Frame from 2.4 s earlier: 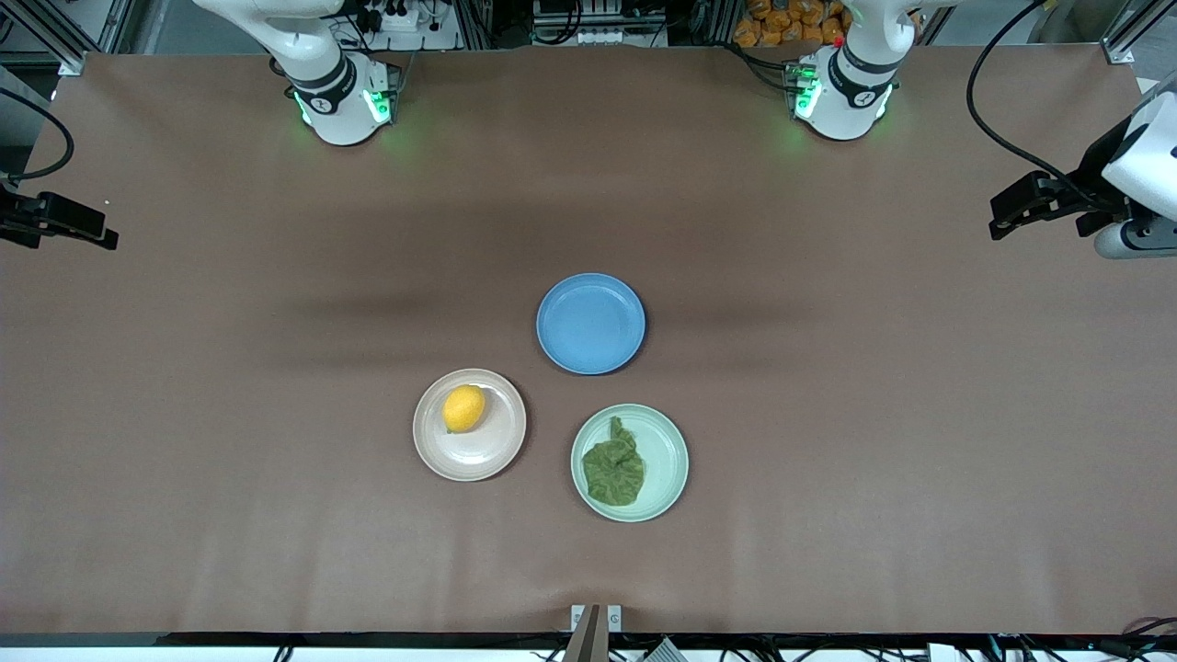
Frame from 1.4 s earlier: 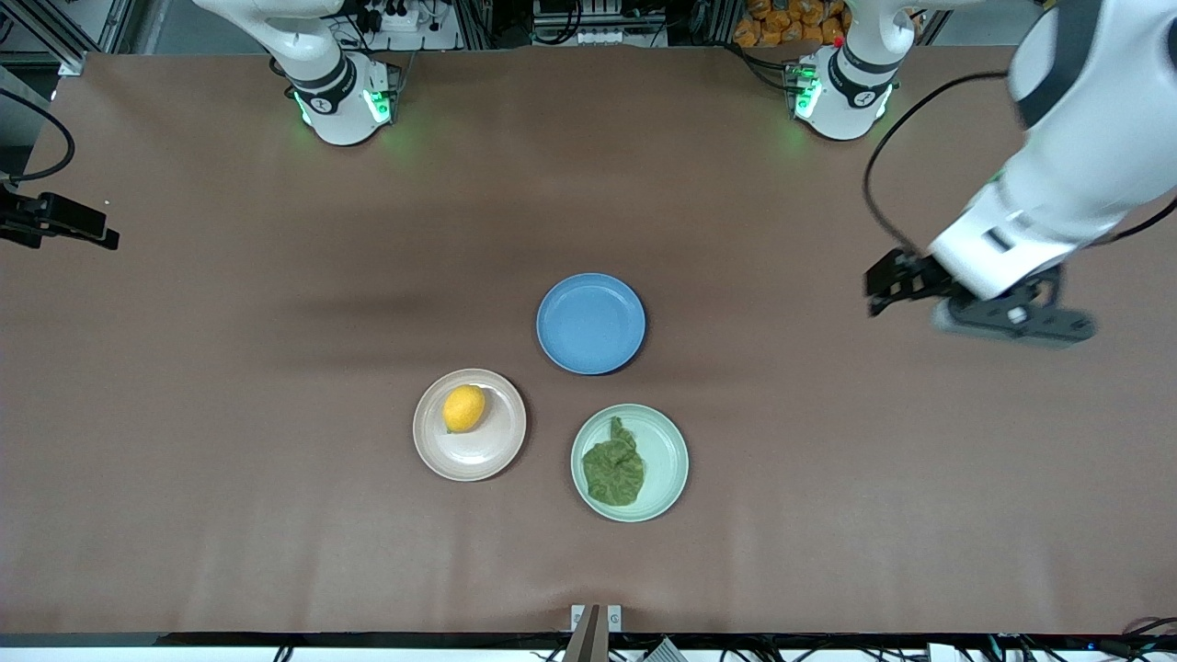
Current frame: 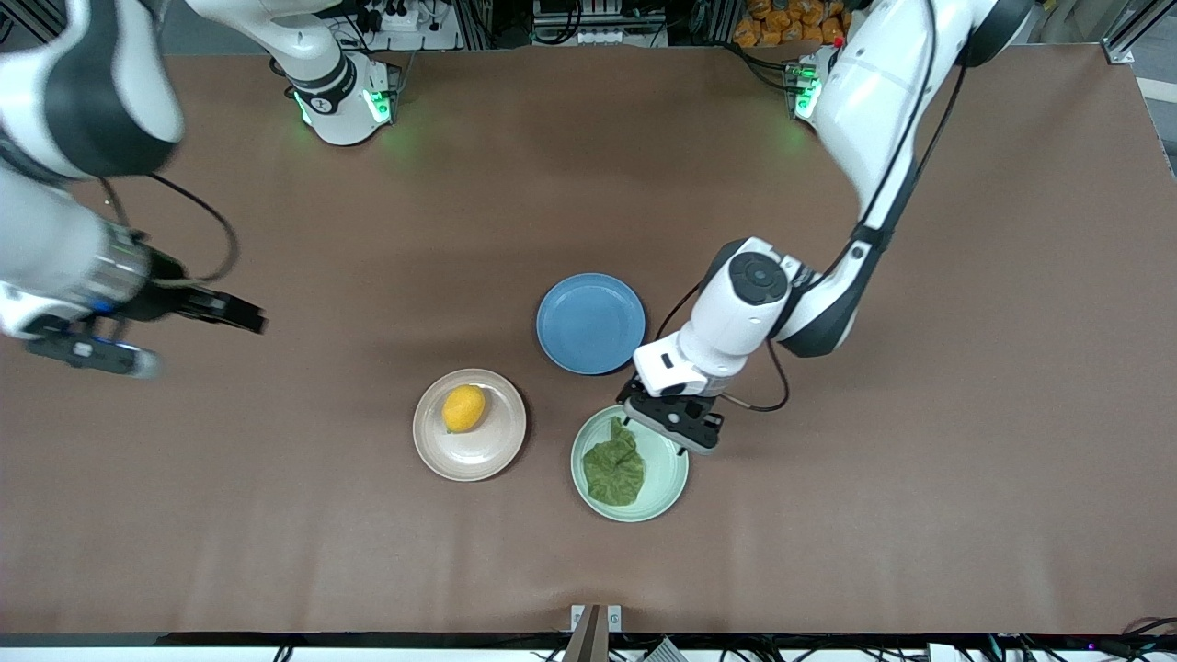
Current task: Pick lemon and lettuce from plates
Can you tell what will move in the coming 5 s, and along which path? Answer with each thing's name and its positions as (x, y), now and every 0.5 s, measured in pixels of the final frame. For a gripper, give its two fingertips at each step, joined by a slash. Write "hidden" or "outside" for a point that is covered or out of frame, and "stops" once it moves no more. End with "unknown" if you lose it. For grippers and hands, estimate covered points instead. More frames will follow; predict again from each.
yellow lemon: (463, 408) (463, 408) (463, 408) (463, 408) (463, 408) (463, 408) (454, 408) (446, 408) (401, 409) (340, 400) (287, 386)
green lettuce leaf: (614, 465) (614, 465) (614, 465) (614, 466) (614, 470) (617, 475) (666, 481) (715, 487) (762, 477) (811, 463) (837, 449)
robot's left gripper: (628, 423)/(678, 451) (610, 428)/(655, 454) (602, 422)/(644, 449) (607, 429)/(639, 451) (613, 437)/(630, 448) (626, 450)/(627, 450) (660, 450)/(661, 451) (726, 454)/(727, 454) (772, 442)/(773, 443) (832, 433)/(833, 433) (854, 419)/(855, 419)
robot's right gripper: (197, 311)/(257, 324) (293, 358)/(347, 371) (368, 386)/(418, 400) (414, 399)/(460, 415) (435, 404)/(479, 421) (448, 404)/(489, 421) (456, 407)/(485, 418) (436, 406)/(467, 417) (394, 412)/(427, 418) (325, 399)/(361, 403) (274, 384)/(310, 386)

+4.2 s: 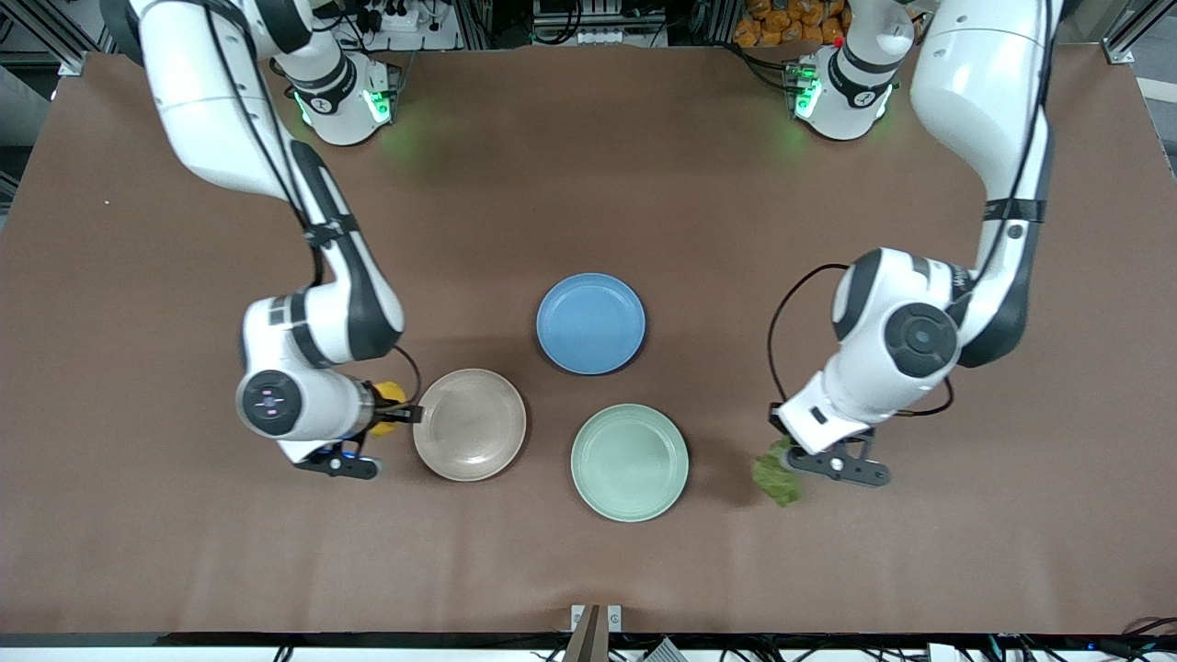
yellow lemon: (384, 406) (315, 396) (272, 380) (261, 364) (274, 358) (278, 357) stops
green lettuce leaf: (778, 473) (830, 457) (839, 444) (852, 434) (847, 433) (836, 440) (826, 449) stops
robot's left gripper: (794, 440)/(795, 440) (845, 428)/(846, 428) (850, 410)/(851, 410) (865, 403)/(866, 403) (862, 402)/(881, 401) (850, 406)/(904, 402) (867, 411)/(925, 407) (884, 406)/(947, 402) (910, 396)/(980, 395) (953, 365)/(1029, 366) (964, 349)/(1043, 349)
robot's right gripper: (373, 407)/(407, 411) (305, 397)/(341, 400) (257, 378)/(294, 379) (253, 370)/(289, 370) (267, 357)/(302, 357) (260, 358)/(294, 357) (265, 363)/(297, 362) (264, 365)/(298, 363) (253, 365)/(301, 363) (231, 367)/(282, 366) (220, 366)/(275, 363)

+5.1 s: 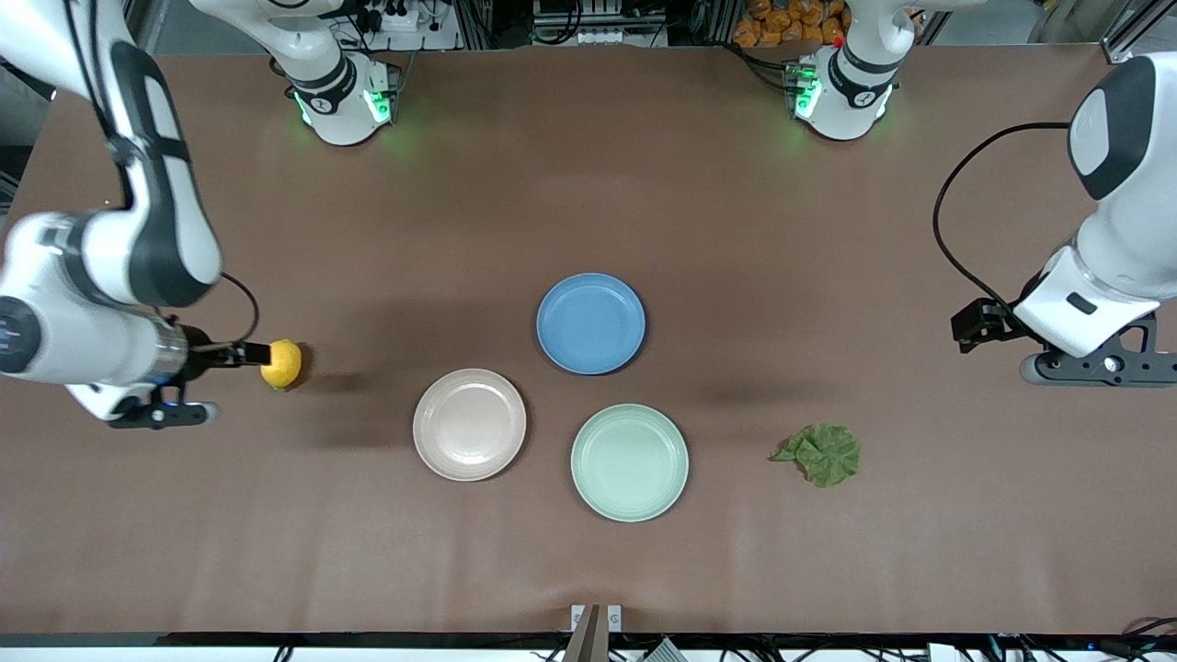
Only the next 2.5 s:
robot's left gripper: (965, 348)/(1044, 349) (985, 333)/(1067, 336) (994, 319)/(1077, 321) (996, 304)/(1079, 306) (1002, 280)/(1085, 283) (999, 254)/(1081, 258)
robot's right gripper: (211, 362)/(267, 359) (156, 317)/(221, 312) (65, 274)/(135, 275) (30, 256)/(101, 259) (49, 253)/(119, 259) (103, 257)/(175, 259)

